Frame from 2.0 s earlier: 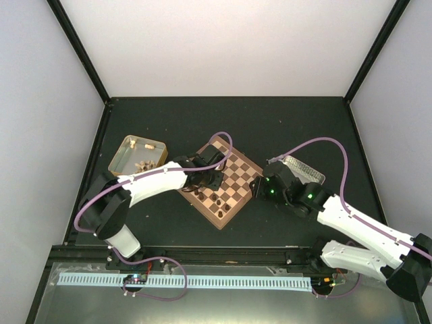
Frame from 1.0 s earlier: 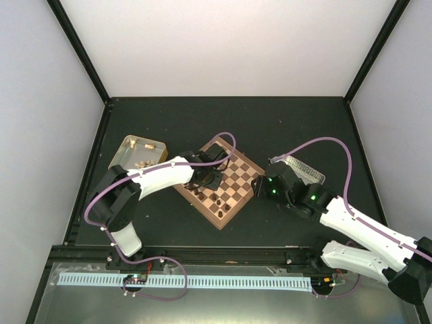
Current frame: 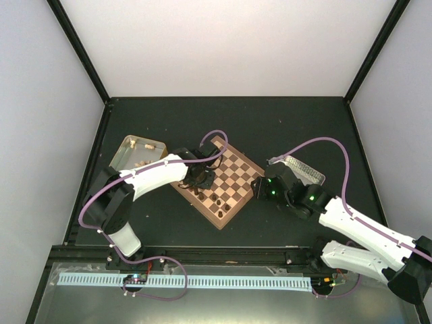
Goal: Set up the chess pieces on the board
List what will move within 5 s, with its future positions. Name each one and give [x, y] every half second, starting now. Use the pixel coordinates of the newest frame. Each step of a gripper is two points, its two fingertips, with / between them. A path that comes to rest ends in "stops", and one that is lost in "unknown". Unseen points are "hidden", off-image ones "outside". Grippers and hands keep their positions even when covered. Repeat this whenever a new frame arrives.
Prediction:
dark chess bishop: hidden hidden hidden hidden hidden [305, 197] [305, 197] [301, 196] hidden [256, 160] [226, 167]
robot's left gripper: [201, 182]/[204, 183] [199, 183]/[205, 185] [201, 168]/[210, 171] [185, 149]/[200, 155] [191, 147]/[206, 154] [194, 146]/[209, 153] [195, 144]/[210, 151] [197, 150]/[211, 156] [209, 160]/[222, 165] [216, 163]/[228, 165] [218, 161]/[226, 163]
robot's right gripper: [252, 184]/[262, 185] [252, 184]/[262, 185] [264, 179]/[275, 182] [290, 182]/[302, 187] [289, 197]/[302, 201] [288, 184]/[298, 187] [295, 183]/[306, 186] [296, 188]/[300, 190] [291, 172]/[295, 174] [254, 163]/[257, 163] [224, 172]/[226, 168]

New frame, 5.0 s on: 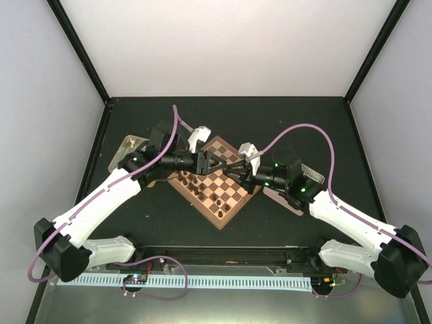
dark chess bishop: [226, 167] [225, 169] [213, 169] hidden hidden hidden hidden hidden [207, 201] stops
robot's left gripper: [219, 162]/[226, 164] [222, 168]/[223, 169] [210, 165]/[212, 166] [208, 189]/[210, 190] [206, 197]/[208, 198] [208, 197]/[210, 198] [203, 200]/[210, 203] [206, 187]/[214, 191] [190, 160]/[203, 165] stops
robot's right gripper: [223, 172]/[225, 168] [221, 175]/[224, 169] [237, 173]/[251, 161] [249, 169]/[267, 167] [251, 168]/[269, 168] [251, 168]/[269, 168] [252, 169]/[270, 169] [264, 161]/[282, 164] [290, 183]/[304, 189] [290, 188]/[298, 193] [294, 186]/[297, 188]

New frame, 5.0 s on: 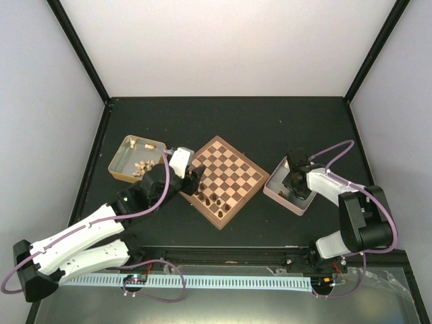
dark chess knight: hidden [271, 155] [247, 158] [229, 159] [228, 159] [228, 161] [219, 186] [217, 203] hidden hidden hidden
robot's left gripper: [191, 161]/[204, 167] [198, 160]/[212, 166] [217, 145]/[227, 151] [226, 157]/[230, 159] [226, 158]/[228, 158] [227, 160]/[228, 161] [218, 180]/[220, 180] [217, 198]/[219, 199] [215, 202]/[216, 203] [215, 203]/[218, 205] [212, 198]/[218, 203]
robot's right gripper: [294, 186]/[297, 188] [272, 159]/[274, 160] [233, 157]/[235, 154] [227, 165]/[228, 161] [226, 165]/[227, 161] [226, 167]/[228, 160] [236, 168]/[249, 155] [247, 160]/[265, 154] [249, 160]/[266, 154] [248, 160]/[266, 155] [252, 158]/[270, 154]

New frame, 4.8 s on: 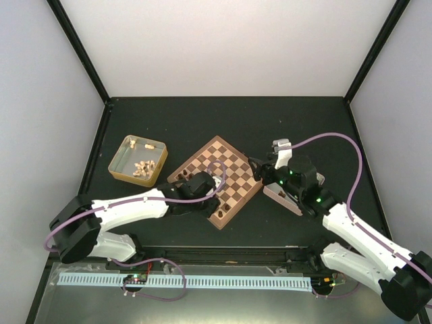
pink metal tin: [294, 186] [294, 186] [294, 186] [302, 189] [306, 192] [307, 195] stops
dark chess pawn: [282, 194] [282, 194] [282, 194] [291, 195] [296, 196] [298, 197] [298, 198] hidden hidden hidden hidden
robot's left gripper: [213, 201]/[219, 205] [208, 177]/[218, 184] [202, 172]/[213, 178] [201, 171]/[212, 178] [199, 170]/[210, 177] [199, 170]/[211, 177] [203, 171]/[214, 178] [203, 171]/[215, 178] [203, 171]/[215, 178] [203, 170]/[215, 178] [210, 166]/[223, 176]
robot's right gripper: [249, 160]/[267, 155] [272, 158]/[288, 161] [273, 169]/[278, 171] [288, 169]/[288, 169] [302, 171]/[303, 173] [306, 171]/[313, 183] [295, 192]/[306, 199] [296, 196]/[304, 200] [298, 195]/[304, 198] [301, 188]/[304, 190] [265, 167]/[266, 169]

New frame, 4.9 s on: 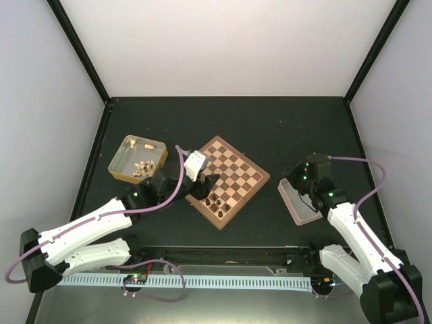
dark chess pawn: hidden [227, 173] [226, 172] [225, 171] hidden hidden hidden [208, 191] stops
robot's left gripper: [205, 167]/[219, 176] [217, 167]/[229, 174] [223, 172]/[229, 176] [223, 171]/[227, 173] [223, 171]/[225, 172] [214, 175]/[216, 176] [208, 188]/[210, 189] [207, 191]/[209, 192] [206, 192]/[210, 193] [207, 188]/[211, 189] [197, 160]/[205, 163]
robot's right gripper: [285, 169]/[287, 171] [237, 169]/[238, 171] [227, 167]/[228, 169] [225, 167]/[225, 169] [224, 165]/[226, 173] [254, 160]/[260, 171] [259, 166]/[268, 176] [258, 169]/[267, 178] [258, 169]/[266, 178] [258, 169]/[267, 179] [275, 169]/[286, 178]

